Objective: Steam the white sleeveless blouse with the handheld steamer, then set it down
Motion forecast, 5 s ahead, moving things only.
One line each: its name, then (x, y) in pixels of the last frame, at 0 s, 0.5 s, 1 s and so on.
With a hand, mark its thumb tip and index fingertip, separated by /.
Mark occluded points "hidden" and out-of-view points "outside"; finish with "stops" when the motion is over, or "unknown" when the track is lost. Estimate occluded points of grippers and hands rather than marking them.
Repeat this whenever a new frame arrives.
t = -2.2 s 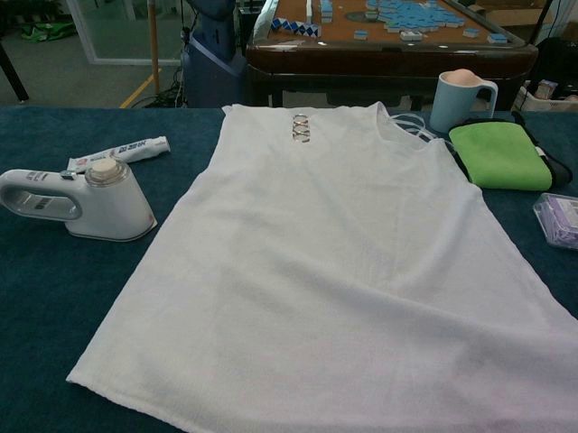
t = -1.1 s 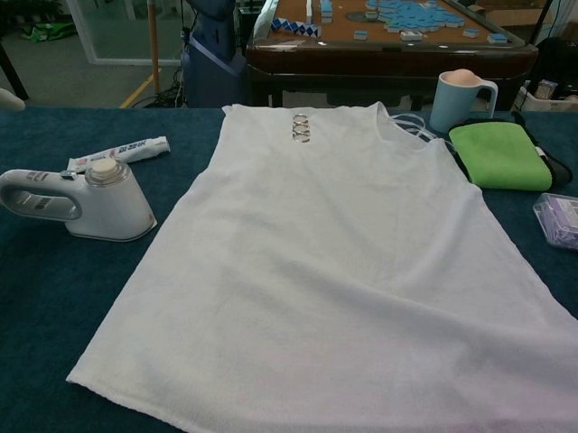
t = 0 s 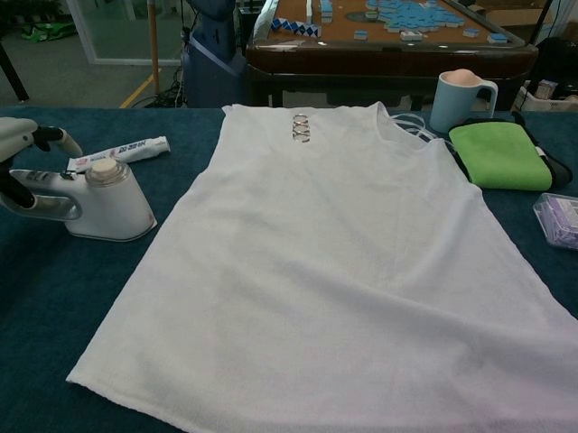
white handheld steamer: (87, 201) (88, 201) (95, 199) (110, 186) (114, 150) (136, 151) (159, 179) (186, 218) (200, 240) (189, 233) (159, 208)
left robot hand: (61, 207)/(81, 155) (66, 204)/(70, 171) (83, 203)/(79, 173) (95, 188)/(94, 158) (90, 158)/(89, 125) (108, 158)/(109, 119) (129, 181)/(136, 143) (157, 213)/(167, 177) (174, 232)/(184, 199) (166, 227)/(173, 196) (140, 204)/(142, 174)
right robot hand: outside outside outside outside outside (538, 273)/(466, 236) (474, 312)/(404, 286) (467, 344)/(407, 299) (469, 355)/(410, 301) stops

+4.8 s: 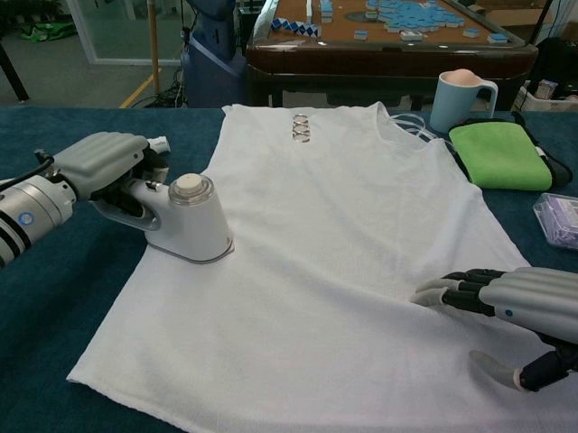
white handheld steamer: (173, 217) (159, 199) (207, 203) (249, 232) (243, 224) (217, 200) (177, 181) (171, 177) (204, 219) (218, 249) (216, 269)
left robot hand: (154, 215)/(156, 183) (139, 193)/(142, 163) (185, 196)/(190, 161) (228, 223)/(234, 188) (224, 215)/(230, 183) (200, 191)/(203, 164) (161, 174)/(164, 146) (152, 171)/(157, 140) (182, 213)/(189, 178) (195, 240)/(202, 206) (189, 261)/(198, 227)
right robot hand: (470, 353)/(410, 300) (471, 353)/(411, 300) (473, 353)/(413, 301) (476, 354)/(415, 301) (478, 354)/(417, 301) (480, 353)/(420, 301) (483, 353)/(421, 301) (482, 356)/(420, 303) stops

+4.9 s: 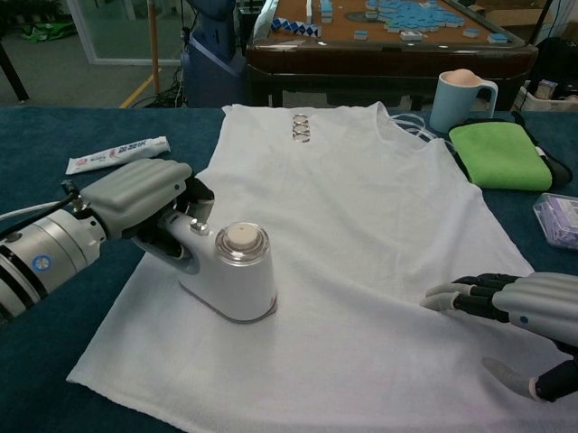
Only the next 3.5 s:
white handheld steamer: (217, 265) (214, 286) (202, 251) (179, 224) (136, 196) (94, 185) (86, 198) (86, 201)
left robot hand: (191, 257)/(200, 223) (183, 279)/(193, 244) (176, 246)/(182, 212) (156, 219)/(159, 188) (115, 190)/(119, 159) (72, 182)/(76, 150) (65, 200)/(87, 143) (61, 212)/(84, 135)
right robot hand: (482, 360)/(420, 304) (481, 361)/(419, 305) (483, 357)/(421, 303) (483, 354)/(420, 301) (487, 336)/(423, 282) (523, 261)/(452, 202) (554, 216)/(478, 154) (574, 190)/(507, 126)

